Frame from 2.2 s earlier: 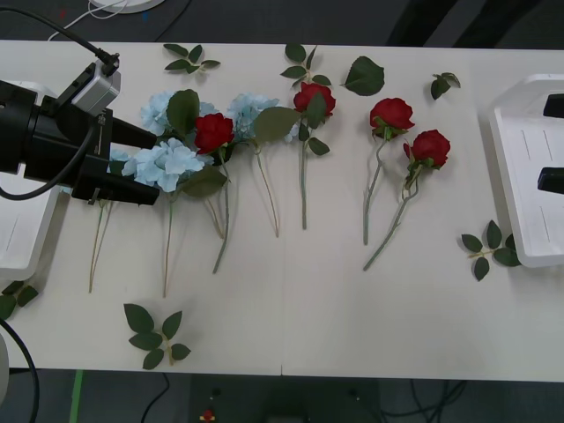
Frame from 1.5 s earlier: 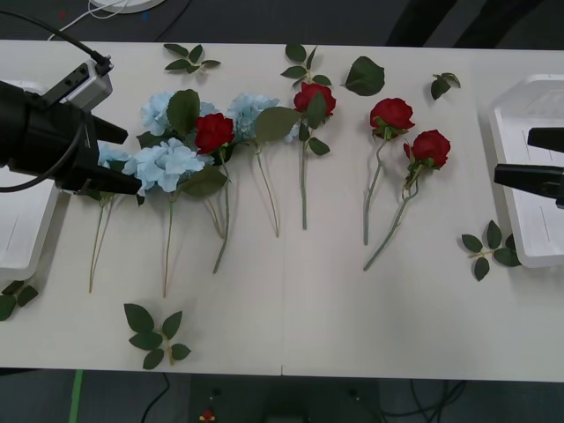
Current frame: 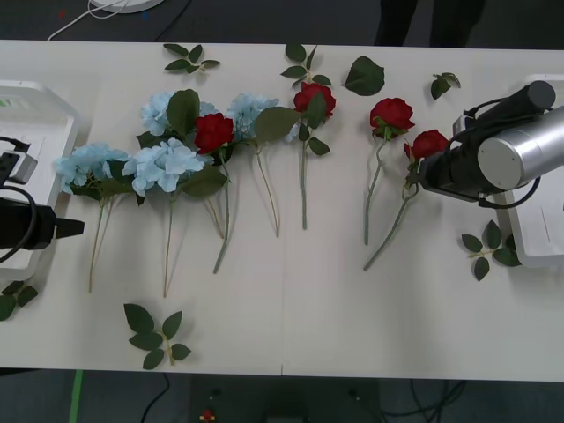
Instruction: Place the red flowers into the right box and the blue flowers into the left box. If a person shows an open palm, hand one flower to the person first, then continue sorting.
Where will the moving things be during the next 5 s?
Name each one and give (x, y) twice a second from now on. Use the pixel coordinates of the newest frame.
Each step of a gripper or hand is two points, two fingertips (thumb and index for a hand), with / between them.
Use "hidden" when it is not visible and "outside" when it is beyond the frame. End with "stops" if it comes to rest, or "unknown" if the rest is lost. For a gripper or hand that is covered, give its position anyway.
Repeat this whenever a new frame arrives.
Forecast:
red rose: (413, 186) (413, 186) (413, 186) (413, 184) (412, 175) (496, 135) hidden hidden hidden hidden hidden
blue hydrangea: (95, 196) (95, 196) (95, 196) (95, 196) (96, 196) (99, 195) (61, 162) (24, 128) (2, 108) hidden (11, 159)
blue hydrangea: (171, 193) (171, 193) (171, 193) (171, 193) (171, 193) (171, 193) (167, 190) (163, 187) stops
robot's left gripper: (80, 227)/(38, 218) (102, 242)/(62, 244) (115, 228)/(73, 230) (112, 232)/(69, 229) (118, 231)/(91, 229) (107, 226)/(107, 226) (81, 181)/(81, 181) outside outside outside outside
robot's right gripper: (411, 179)/(454, 191) (395, 182)/(436, 191) (408, 183)/(420, 186) (414, 184)/(414, 185) (413, 172)/(413, 172) (507, 126)/(508, 126) outside outside outside (502, 123)/(550, 130) (390, 136)/(432, 138)

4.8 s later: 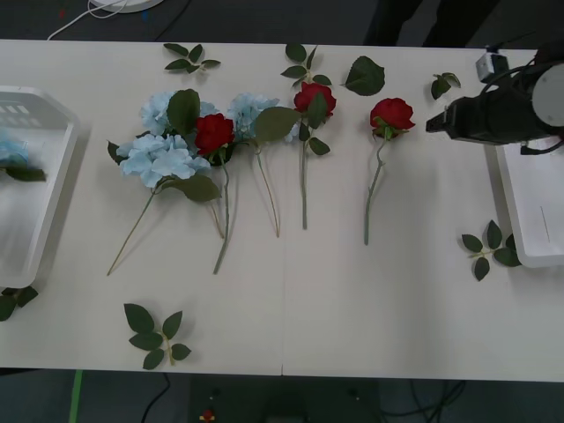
red rose: (384, 156) (384, 156) (384, 156) (384, 156) (384, 156) (389, 152) (431, 125) (532, 88) hidden (515, 31) (452, 15)
human hand: outside outside outside outside outside outside outside outside outside (370, 20)/(387, 79) (384, 8)/(393, 58)
robot's left gripper: outside outside (12, 104)/outside (79, 164)/(38, 139) (137, 195)/(104, 163) (160, 219)/(129, 190) (160, 221)/(130, 193) (148, 221)/(129, 204) (138, 212)/(137, 212) (135, 210)/(135, 209) (134, 209)/(134, 209)
robot's right gripper: (432, 126)/(475, 132) (359, 139)/(402, 144) (363, 146)/(406, 153) (359, 152)/(400, 157) (377, 156)/(381, 157) (379, 152)/(379, 152) (421, 121)/(421, 121) (562, 86)/(562, 86) outside outside outside

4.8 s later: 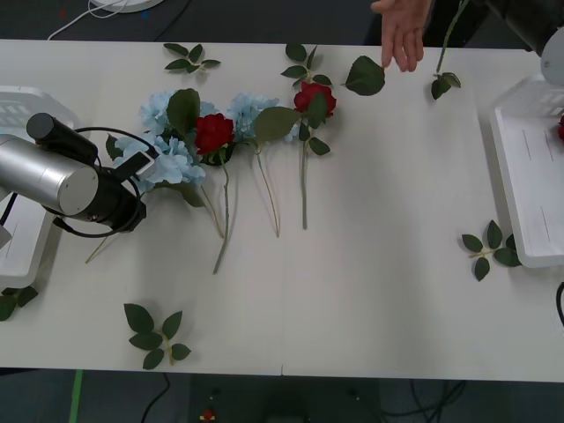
red rose: (458, 15) (443, 14) (427, 13) hidden hidden hidden hidden hidden hidden hidden hidden
blue hydrangea: (150, 183) (150, 183) (150, 183) (149, 183) (117, 149) (43, 81) hidden hidden (4, 130) stops
human hand: (372, 7)/(385, 66) (403, 10)/(405, 45) (434, 12)/(424, 24) outside outside outside outside outside outside outside (204, 20)/(223, 90)
robot's left gripper: (134, 209)/(134, 209) (134, 209)/(134, 209) (134, 209)/(134, 209) (134, 209)/(134, 209) (123, 204)/(123, 204) (1, 132)/(1, 132) outside outside outside outside outside
robot's right gripper: outside outside outside (411, 2)/outside (461, 88)/(505, 82) (387, 106)/(432, 111) (329, 124)/(374, 123) (291, 144)/(334, 145) (288, 155)/(330, 155) (304, 156)/(315, 156) (309, 155)/(309, 155)

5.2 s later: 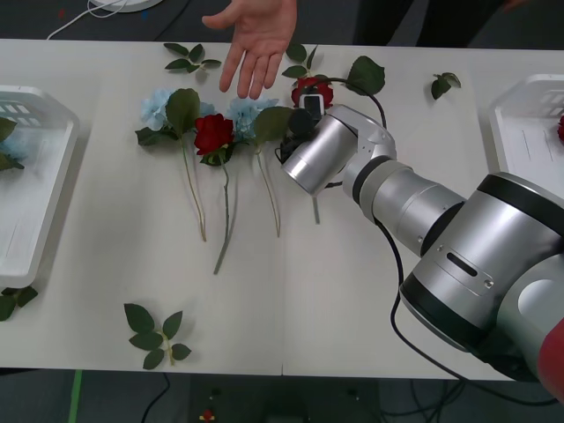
red rose with leaves: (313, 134) (318, 85) (370, 42) hidden hidden hidden hidden hidden hidden hidden hidden
human hand: (204, 20)/(223, 90) (204, 22)/(226, 89) (219, 27)/(241, 93) (257, 23)/(281, 83) (296, 18)/(320, 74) outside outside outside outside outside outside
robot's left gripper: outside outside outside outside outside outside outside (78, 124)/(44, 115) (147, 150)/(108, 150) (186, 160)/(143, 163) (219, 166)/(178, 171)
robot's right gripper: (305, 152)/(306, 152) (314, 105)/(315, 106) (359, 53)/(360, 53) (342, 7)/(342, 7) outside (309, 2)/outside (335, 1)/outside (399, 47)/(452, 32) (455, 70)/(504, 42) (521, 121)/(550, 87) (556, 175)/(558, 117)

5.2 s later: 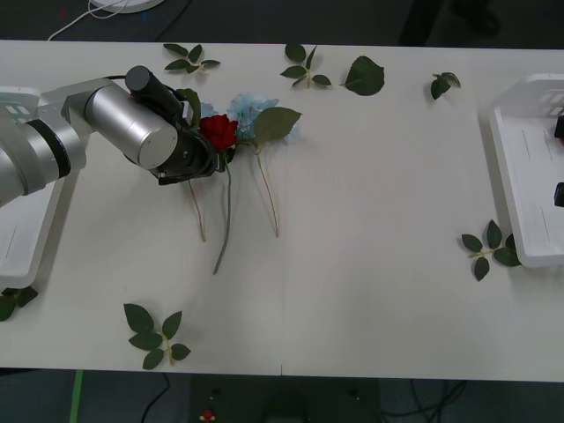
red rose: (222, 177) (220, 178) (221, 181) (215, 182) (195, 182) stops
blue hydrangea: (179, 143) (181, 143) (186, 144) (171, 92) (46, 22) hidden hidden hidden (5, 146) (28, 158) (37, 165)
robot's left gripper: (221, 167)/(180, 172) (201, 172)/(178, 173) (191, 176)/(191, 176) (172, 128)/(172, 128) (49, 46)/(49, 46) outside outside outside outside outside (2, 190)/outside

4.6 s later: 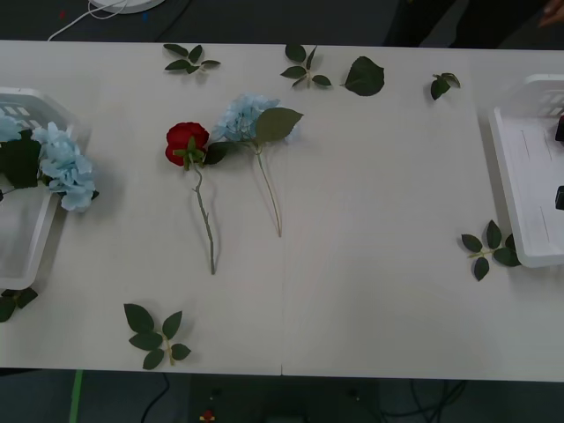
red rose: (195, 182) (195, 182) (195, 182) (195, 182) (195, 182) (195, 182) (195, 182) (195, 183) (196, 183) (196, 184) (189, 166)
robot's left gripper: outside (3, 183)/outside outside (15, 48)/outside (100, 84)/(57, 120) (183, 154)/(132, 162) (227, 171)/(182, 176) (225, 184)/(180, 188) (227, 191)/(183, 193) (210, 191)/(196, 191) (200, 188)/(199, 188)

